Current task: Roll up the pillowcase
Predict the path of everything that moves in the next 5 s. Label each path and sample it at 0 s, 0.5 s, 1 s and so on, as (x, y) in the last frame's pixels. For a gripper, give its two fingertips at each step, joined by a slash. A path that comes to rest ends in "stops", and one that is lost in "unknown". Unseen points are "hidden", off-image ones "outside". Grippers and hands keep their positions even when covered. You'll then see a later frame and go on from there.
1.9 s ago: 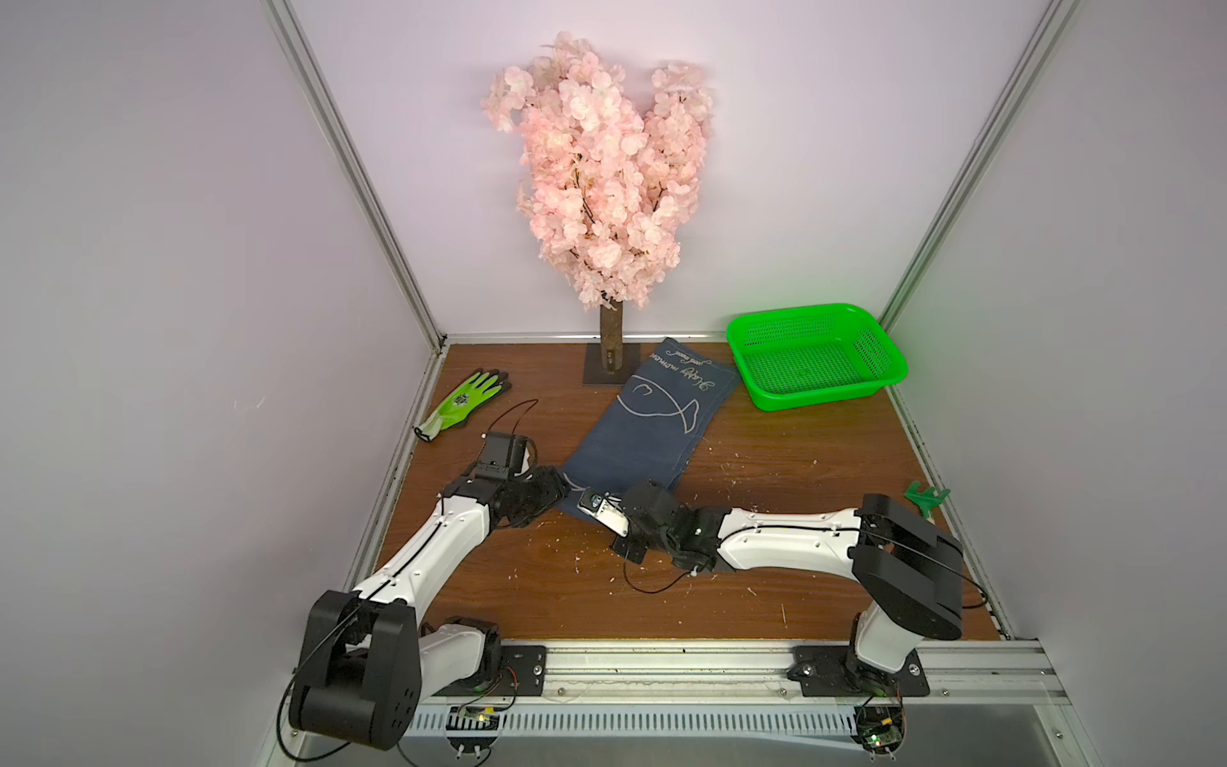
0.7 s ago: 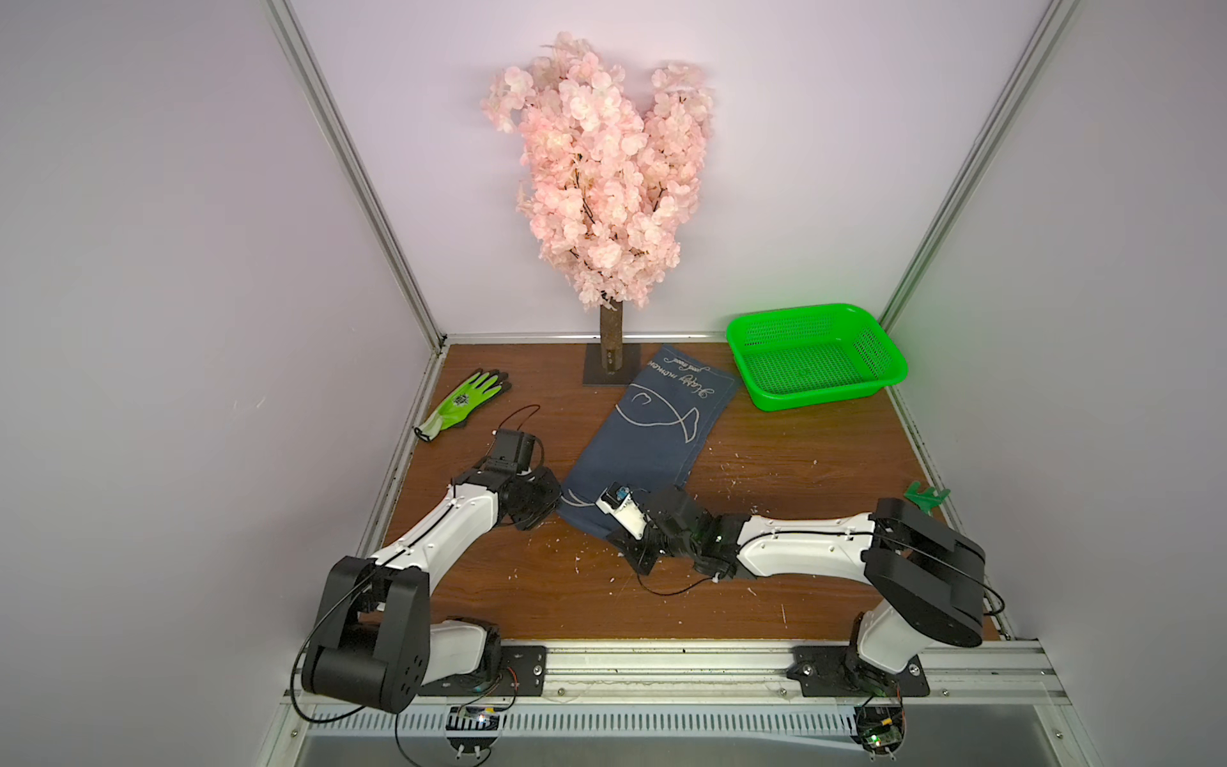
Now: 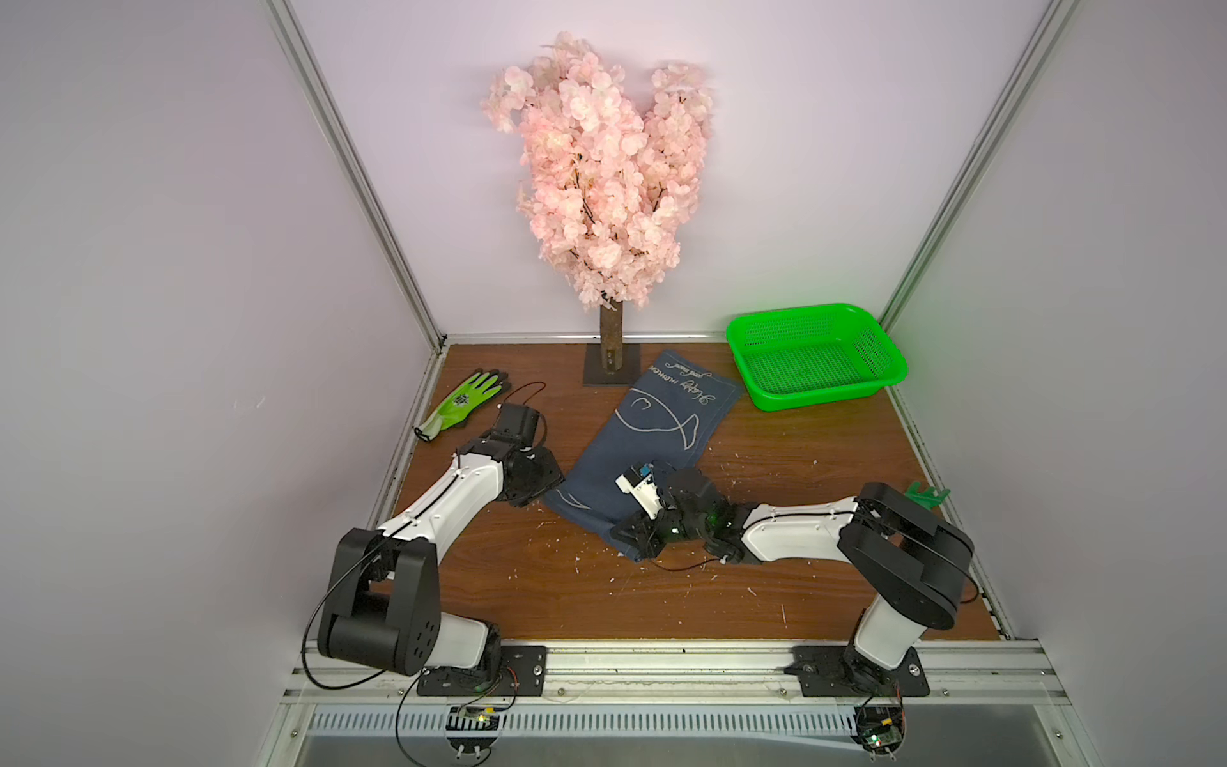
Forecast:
robot's left gripper: (541, 491)/(561, 477) (539, 492)/(566, 478) (557, 508)/(584, 497) (556, 500)/(581, 491) (560, 495)/(583, 486) (564, 491)/(589, 480) (582, 505)/(600, 487) (592, 494)/(597, 488) (592, 490)/(593, 490) (581, 499)/(581, 498) (566, 493)/(582, 480)
robot's right gripper: (612, 532)/(612, 532) (629, 513)/(629, 513) (636, 508)/(638, 507) (640, 497)/(648, 492) (628, 513)/(631, 508) (647, 514)/(648, 512) (647, 515)/(648, 513) (648, 514)/(649, 511) (621, 531)/(632, 499) (618, 529)/(623, 504) (615, 514)/(616, 512)

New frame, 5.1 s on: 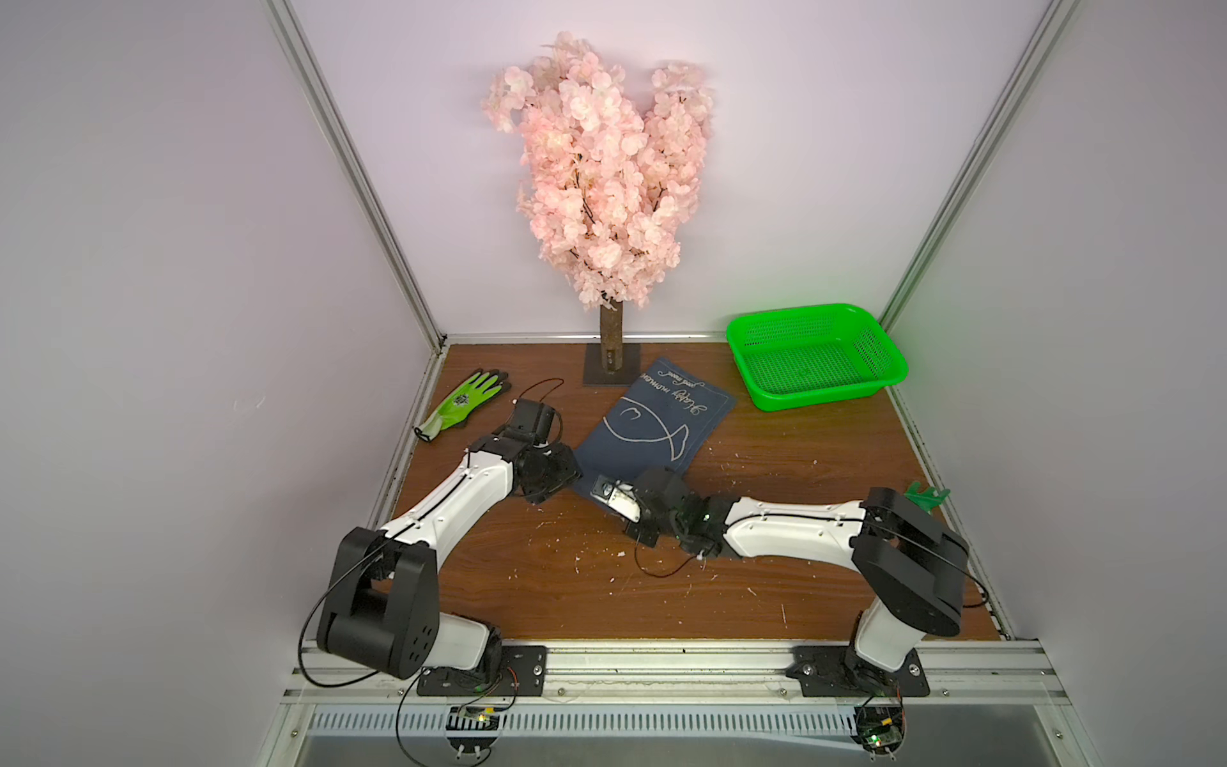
robot's left gripper: (560, 487)/(581, 472) (549, 471)/(577, 455) (567, 480)/(594, 466) (571, 473)/(597, 459) (569, 467)/(593, 454) (567, 463)/(588, 452) (562, 443)/(586, 432) (571, 426)/(590, 422) (570, 438)/(583, 438) stops
robot's right gripper: (619, 505)/(620, 503) (631, 485)/(632, 484) (639, 474)/(645, 468) (645, 468)/(653, 458) (647, 472)/(659, 457) (646, 485)/(656, 469) (651, 486)/(656, 477) (651, 486)/(656, 476) (653, 484)/(658, 475) (641, 485)/(653, 458) (610, 496)/(620, 464)

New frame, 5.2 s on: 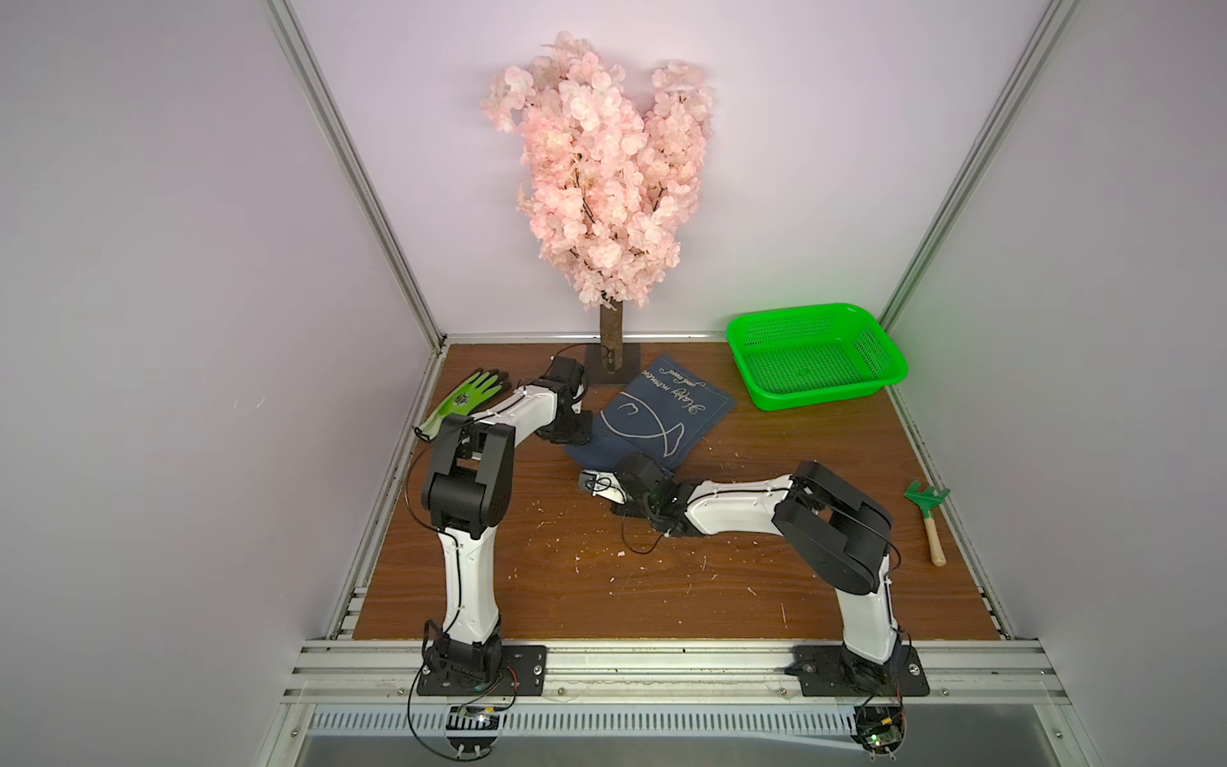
dark blue pillowcase: (648, 428) (648, 428) (627, 447) (632, 443) (635, 443) stops
robot's left gripper: (574, 439)/(587, 439) (569, 436)/(589, 435) (551, 396)/(581, 395) (549, 415)/(579, 414) (560, 449)/(589, 448) (573, 446)/(600, 445) (571, 441)/(596, 440) (570, 441)/(593, 440) (571, 438)/(594, 438) (565, 424)/(591, 423) (569, 474)/(591, 457)
robot's right gripper: (615, 492)/(621, 463) (619, 477)/(619, 476) (605, 493)/(605, 492) (617, 471)/(618, 469) (627, 458)/(632, 453) (630, 456)/(634, 451) (635, 456)/(640, 449) (634, 456)/(644, 440) (644, 476)/(650, 463) stops

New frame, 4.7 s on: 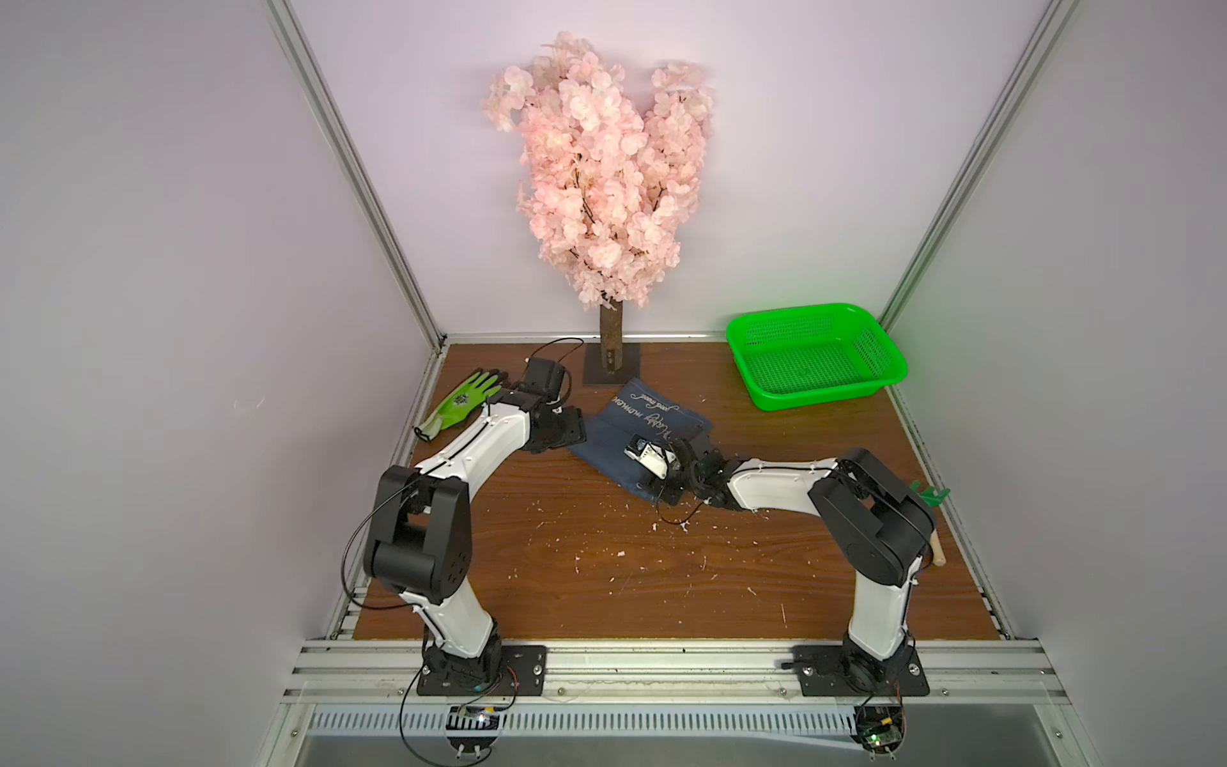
robot's left gripper: (556, 442)/(583, 433) (579, 470)/(596, 451) (593, 459)/(597, 453) (598, 440)/(598, 439) (592, 447)/(593, 447) (579, 435)/(589, 426) (557, 408)/(579, 399) (564, 436)/(585, 429) (577, 435)/(596, 428) (583, 434)/(600, 428) (591, 428)/(609, 424)
robot's right gripper: (642, 483)/(652, 464) (642, 484)/(654, 464) (641, 486)/(657, 460) (613, 495)/(625, 458) (627, 483)/(630, 467) (614, 476)/(615, 474) (622, 466)/(623, 465) (634, 460)/(639, 454) (641, 460)/(649, 451) (654, 459)/(668, 445) (660, 451)/(669, 440)

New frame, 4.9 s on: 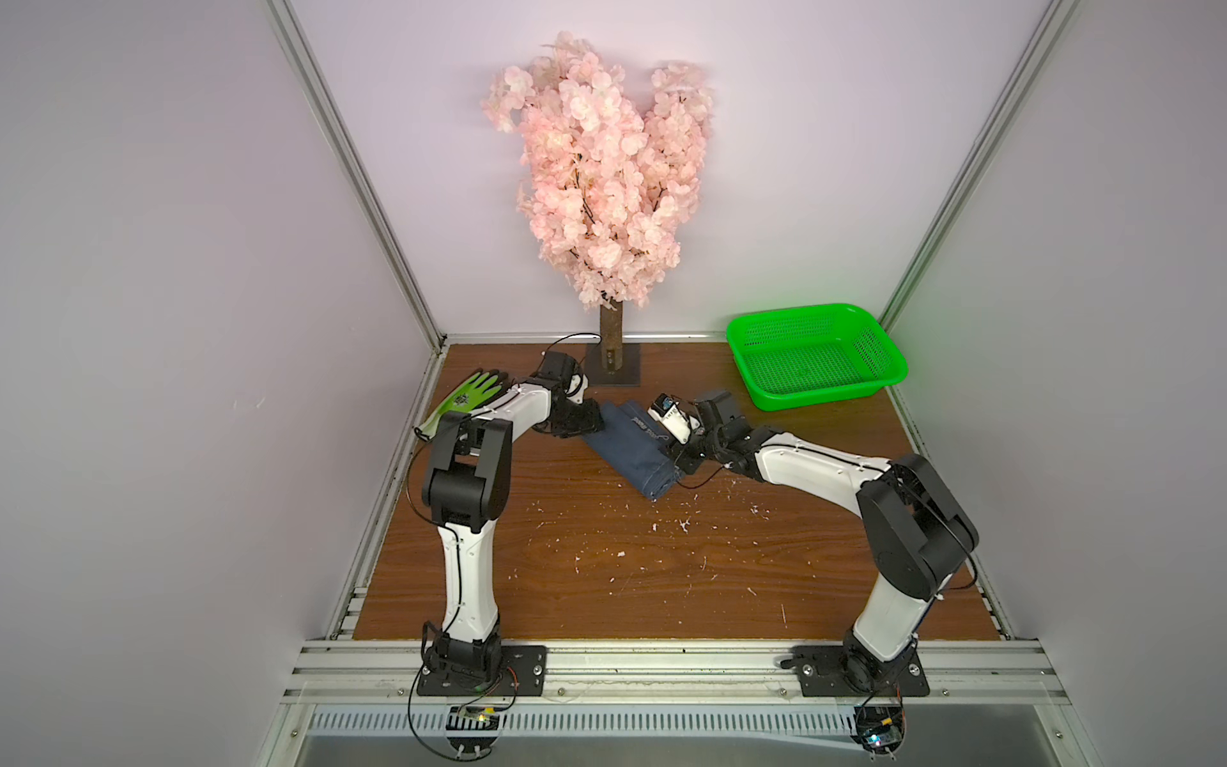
dark blue pillowcase: (637, 447) (637, 449) (638, 449) (641, 449) (643, 449) (643, 448) (640, 450) (638, 454) (642, 456) (659, 460) (680, 463)
robot's left gripper: (588, 430)/(606, 426) (594, 427)/(611, 424) (586, 416)/(608, 409) (593, 449)/(608, 433) (605, 446)/(617, 431) (614, 430)/(618, 426) (607, 431)/(610, 429) (605, 434)/(609, 431) (593, 432)/(610, 421) (587, 409)/(609, 398) (629, 433)/(651, 426)
robot's right gripper: (660, 448)/(672, 435) (669, 464)/(672, 459) (667, 471)/(670, 468) (667, 472)/(671, 468) (668, 472)/(672, 468) (660, 475)/(674, 456) (619, 500)/(640, 468) (625, 504)/(641, 475) (640, 482)/(643, 479) (674, 488)/(677, 487) (693, 490)/(696, 491)

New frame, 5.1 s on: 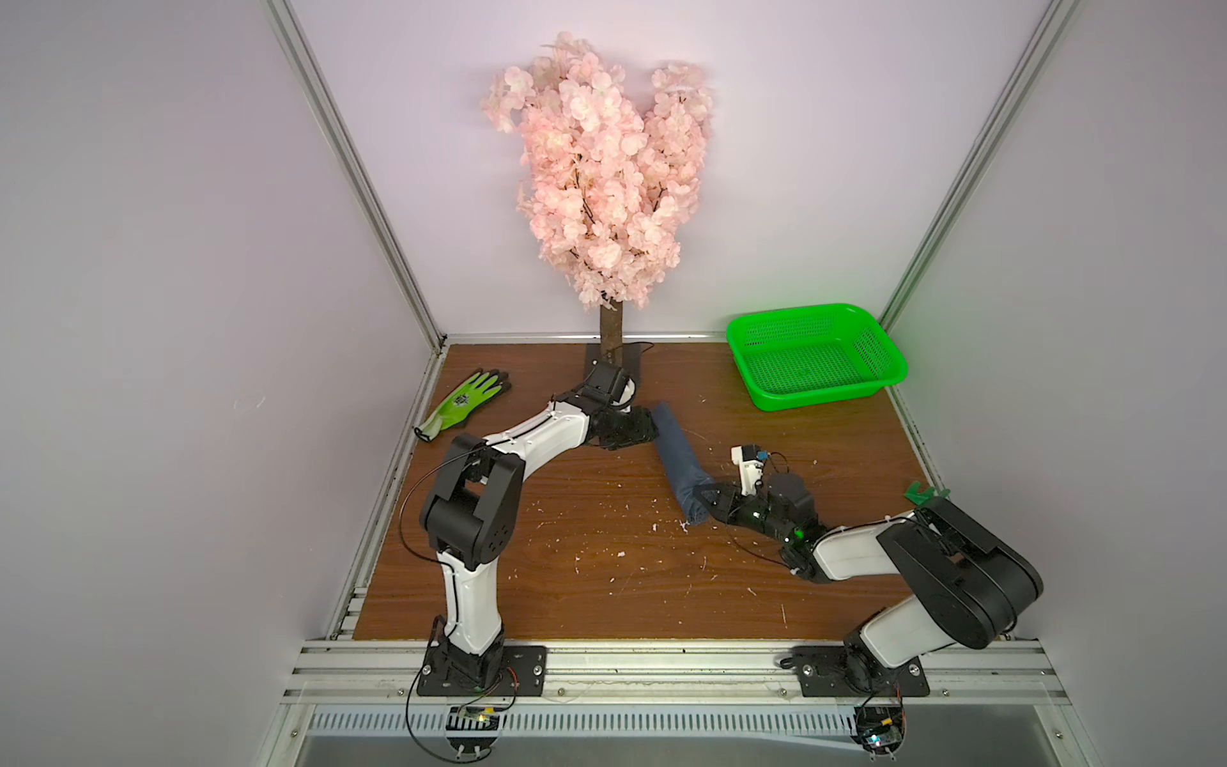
dark blue pillowcase: (683, 464) (693, 465) (700, 466) (704, 467) (707, 469) (707, 470) (708, 471) (711, 474) (713, 460) (716, 415) (718, 386)
robot's left gripper: (637, 438)/(658, 431) (654, 440)/(673, 434) (665, 444)/(683, 438) (671, 443)/(689, 438) (679, 446)/(695, 440) (685, 449)/(698, 440) (698, 457)/(710, 449) (704, 463)/(706, 462) (705, 461)/(707, 459) (704, 390)/(706, 388) (710, 372)/(711, 369)
robot's right gripper: (695, 490)/(699, 491) (707, 499)/(714, 503) (712, 497)/(724, 503) (716, 490)/(741, 493) (715, 483)/(736, 480) (711, 499)/(729, 495) (710, 500)/(729, 497) (710, 499)/(732, 495) (730, 469)/(760, 466) (762, 443)/(782, 455) (738, 438)/(736, 463)

